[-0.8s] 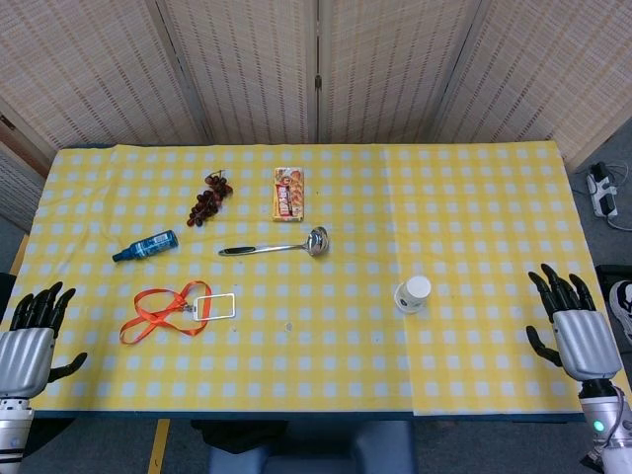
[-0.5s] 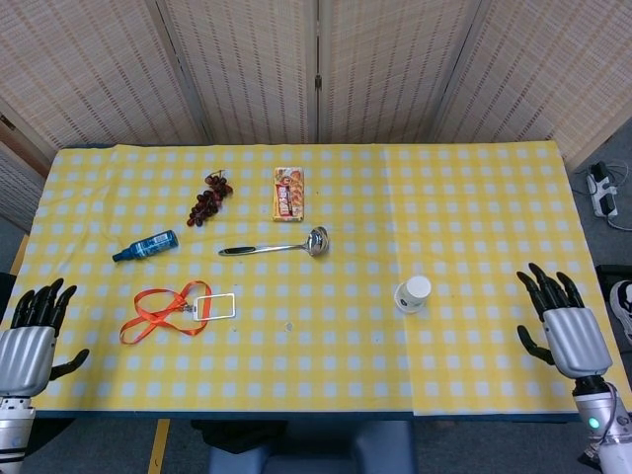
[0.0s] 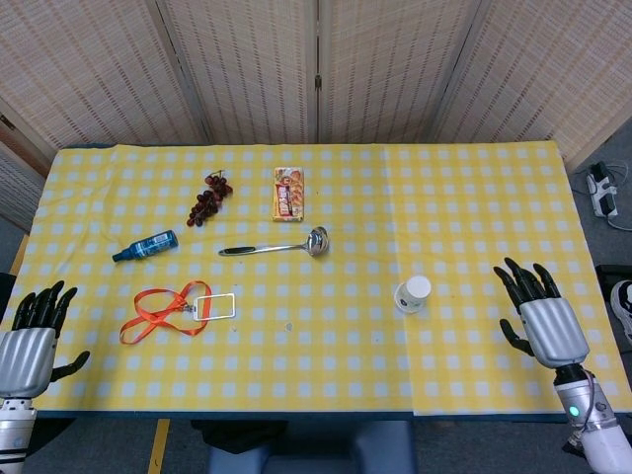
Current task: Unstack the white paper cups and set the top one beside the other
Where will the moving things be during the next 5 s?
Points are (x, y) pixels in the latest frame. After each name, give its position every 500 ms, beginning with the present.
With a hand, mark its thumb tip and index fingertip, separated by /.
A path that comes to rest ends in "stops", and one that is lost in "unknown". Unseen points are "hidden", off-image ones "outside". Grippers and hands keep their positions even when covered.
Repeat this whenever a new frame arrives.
white paper cup: (413, 293) (413, 293) (413, 293) (413, 293) (412, 293) (413, 289) (399, 290) (381, 292) (373, 297) stops
right robot hand: (503, 321)/(496, 268) (451, 310)/(435, 264) (427, 305)/(406, 266) (425, 303)/(406, 272) (423, 302)/(407, 275) (426, 298)/(410, 272) (412, 298)/(395, 272) (394, 301)/(375, 275) (385, 303)/(368, 279) (392, 301)/(372, 270) (427, 300)/(410, 257)

